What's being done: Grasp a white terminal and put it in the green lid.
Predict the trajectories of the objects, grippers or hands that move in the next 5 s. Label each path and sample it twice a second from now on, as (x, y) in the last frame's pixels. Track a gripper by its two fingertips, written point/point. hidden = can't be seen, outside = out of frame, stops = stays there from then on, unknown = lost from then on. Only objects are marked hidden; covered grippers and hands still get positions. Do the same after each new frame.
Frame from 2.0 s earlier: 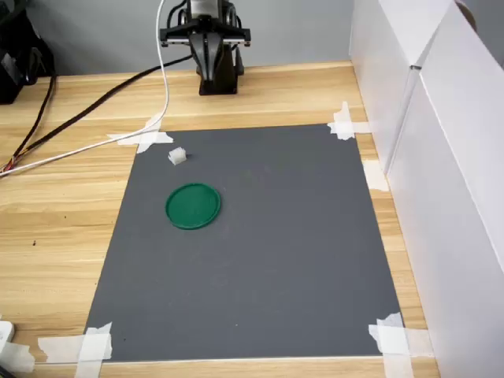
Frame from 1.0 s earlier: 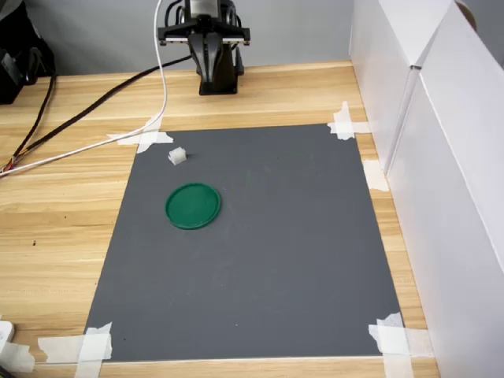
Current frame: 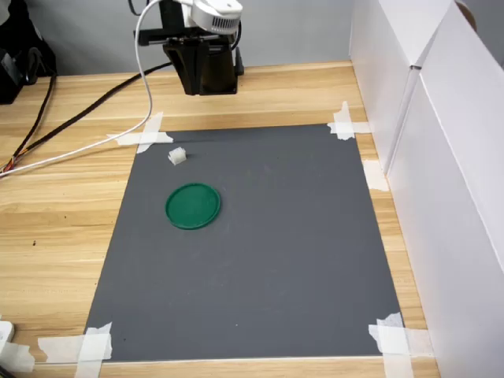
gripper: (195, 95)/(195, 95) (183, 107)/(183, 107) (177, 111)/(176, 111) (196, 114)/(177, 127) (186, 117)/(149, 134) (192, 119)/(160, 139) (188, 133)/(156, 153) (190, 142)/(159, 163) (193, 143)/(164, 165) (193, 146)/(166, 165) (188, 151)/(172, 161)

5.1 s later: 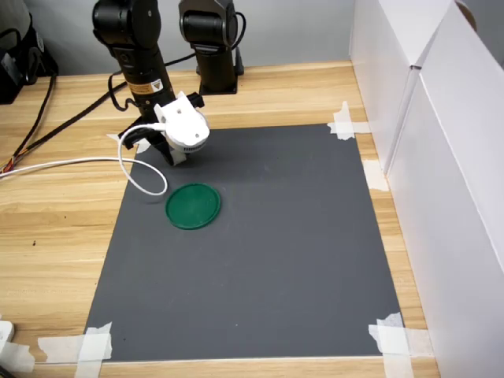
white terminal: (177, 156) (168, 160) (160, 170) (181, 186) (186, 193) (191, 197) (206, 202) stops
gripper: (188, 151)/(173, 161) (180, 154)/(162, 164) (172, 164)/(152, 176) (195, 180)/(178, 192) (197, 187)/(180, 200) (198, 188)/(182, 202) (205, 184)/(180, 203) (204, 171)/(178, 186) (184, 125)/(184, 125) (179, 40)/(179, 40) (198, 58)/(198, 58)

